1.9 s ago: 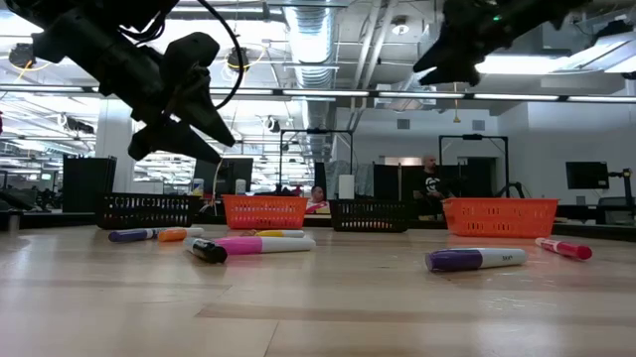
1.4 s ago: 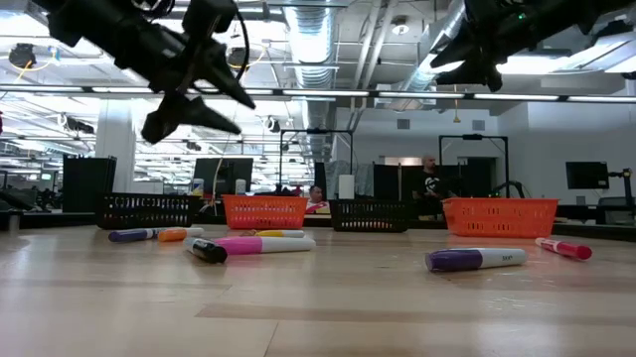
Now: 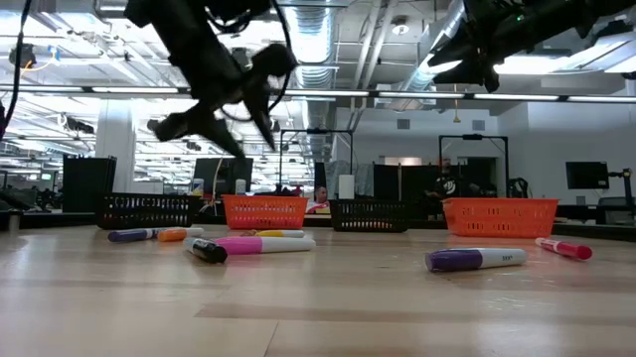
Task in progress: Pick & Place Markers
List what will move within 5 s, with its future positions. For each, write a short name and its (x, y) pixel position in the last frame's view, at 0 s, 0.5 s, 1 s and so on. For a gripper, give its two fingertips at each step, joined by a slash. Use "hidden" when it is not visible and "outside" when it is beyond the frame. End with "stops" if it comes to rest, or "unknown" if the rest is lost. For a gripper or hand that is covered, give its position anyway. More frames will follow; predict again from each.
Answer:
orange-capped marker: (180, 234) (180, 234) (180, 234) (180, 234) (180, 234) (180, 234) (192, 234) (201, 229) (231, 179) (281, 103) (301, 95)
robot's left gripper: (250, 164)/(273, 151) (208, 200)/(236, 192) (172, 213)/(203, 208) (170, 231)/(200, 229) (172, 240)/(202, 238) (174, 240)/(204, 238) (192, 240)/(203, 239) (200, 239)/(207, 238) (218, 196)/(224, 194) (284, 111)/(288, 107) (304, 97)/(307, 94)
robot's right gripper: (428, 67)/(432, 80) (428, 67)/(432, 80) (428, 67)/(432, 80) (428, 67)/(432, 80) (428, 67)/(432, 80) (428, 67)/(432, 80) (428, 67)/(432, 80) (428, 67)/(432, 80) (428, 67)/(432, 80) (426, 67)/(431, 82) (400, 68)/(402, 85)

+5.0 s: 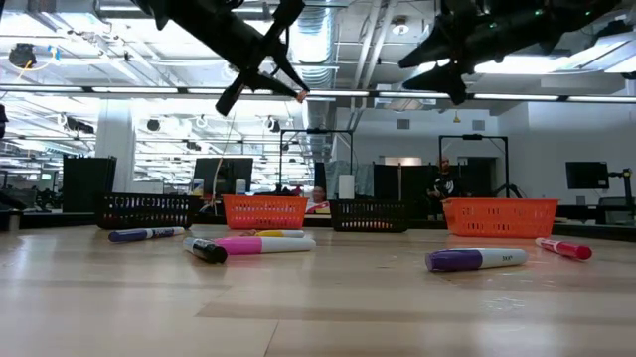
orange-capped marker: (301, 95) (307, 87) (313, 78) (315, 75) (316, 73) (317, 72) (316, 75) (318, 80) (317, 81) (321, 87) (347, 127)
robot's left gripper: (304, 97)/(307, 94) (311, 87)/(314, 83) (315, 79)/(318, 75) (317, 76)/(319, 72) (318, 73)/(320, 69) (318, 73)/(321, 68) (318, 73)/(321, 68) (317, 75)/(321, 68) (316, 77)/(324, 62) (314, 84)/(329, 53) (302, 100)/(320, 72)
robot's right gripper: (400, 68)/(402, 85) (370, 62)/(371, 84) (339, 60)/(341, 88) (319, 56)/(320, 85) (313, 60)/(315, 88) (307, 55)/(310, 83) (308, 66)/(310, 82) (311, 77)/(311, 79) (311, 78)/(311, 79) (315, 84)/(315, 86) (337, 121)/(337, 122)

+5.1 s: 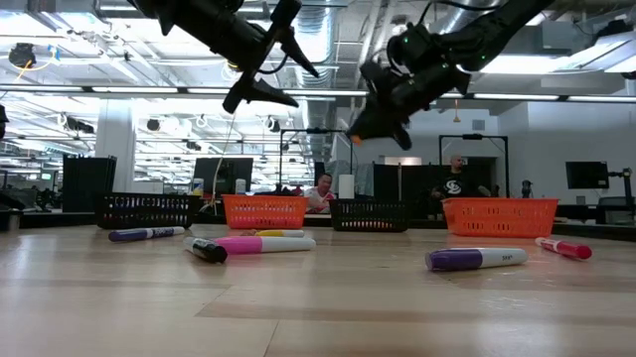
orange-capped marker: (353, 137) (377, 154) (379, 186) (382, 211) hidden hidden hidden hidden hidden hidden hidden
robot's left gripper: (299, 104)/(318, 76) (293, 105)/(314, 82) (294, 94)/(314, 74) (283, 110)/(298, 92) (245, 98)/(254, 79) (244, 102)/(253, 82) (245, 102)/(253, 81) (245, 100)/(253, 79) (246, 95)/(252, 75) (246, 92)/(251, 71) (246, 89)/(250, 68)
robot's right gripper: (346, 135)/(346, 137) (370, 153)/(371, 154) (371, 181)/(372, 182) (377, 211)/(378, 211) (376, 212)/(379, 212) (363, 193)/(370, 195) (340, 147)/(345, 152) (363, 110)/(367, 115) (403, 113)/(395, 119) (456, 162)/(433, 164) (480, 176)/(455, 179)

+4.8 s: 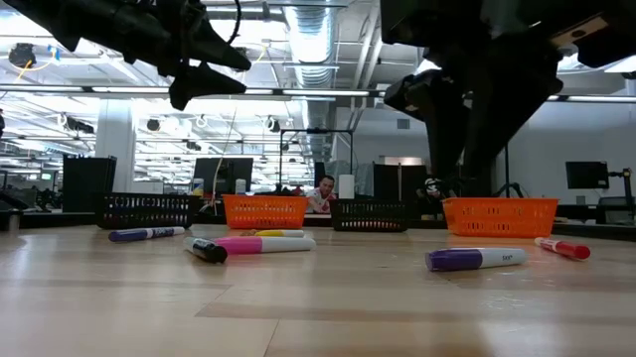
purple-capped marker: (476, 259) (476, 259) (476, 259) (473, 258) (446, 204) (396, 58) (385, 31) (361, 100) (357, 142) (365, 166) (373, 200)
robot's right gripper: (472, 177)/(448, 180) (494, 203)/(464, 204) (503, 272)/(472, 267) (486, 288)/(477, 286) (449, 212)/(446, 212) (409, 64)/(407, 67) (390, 7)/(389, 11) (350, 110)/(349, 113) (354, 148)/(354, 148) (369, 154)/(370, 154) (366, 193)/(367, 193)

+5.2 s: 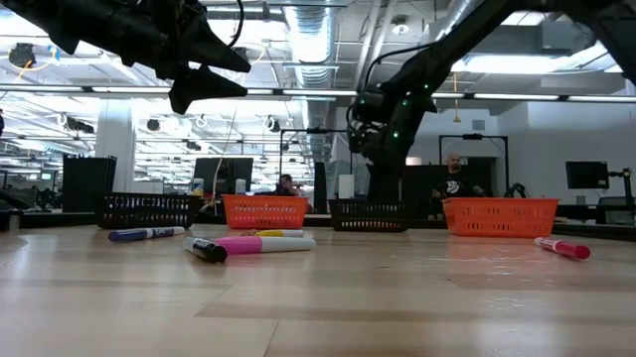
robot's left gripper: (247, 92)/(249, 70) (246, 92)/(249, 71) (246, 92)/(249, 71) (247, 92)/(249, 70) (249, 87)/(251, 65) (250, 84)/(252, 60) (256, 78)/(258, 50) (310, 107)/(316, 79) (323, 156)/(334, 132) (329, 132)/(340, 104) (319, 126)/(339, 105)
robot's right gripper: (369, 205)/(369, 206) (367, 206)/(368, 207) (366, 205)/(368, 206) (345, 164)/(346, 168) (380, 122)/(382, 129) (431, 89)/(435, 99) (469, 78)/(474, 89) (483, 82)/(487, 94) stops

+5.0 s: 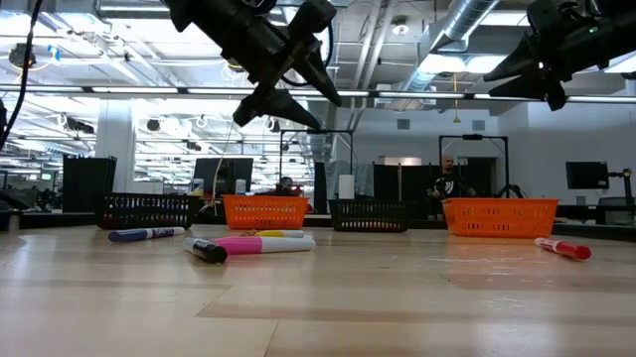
yellow-capped marker: (279, 235) (279, 235) (279, 235) (279, 235) (299, 232) (295, 236) (295, 236) (294, 236) (293, 236) (290, 235) (294, 228)
robot's left gripper: (319, 126)/(339, 105) (304, 202)/(330, 186) (304, 192)/(331, 174) (286, 211)/(314, 198) (275, 235)/(304, 226) (273, 246)/(302, 237) (274, 246)/(303, 237) (276, 243)/(300, 239) (277, 242)/(296, 241) (280, 239)/(291, 241) (290, 240)/(293, 240)

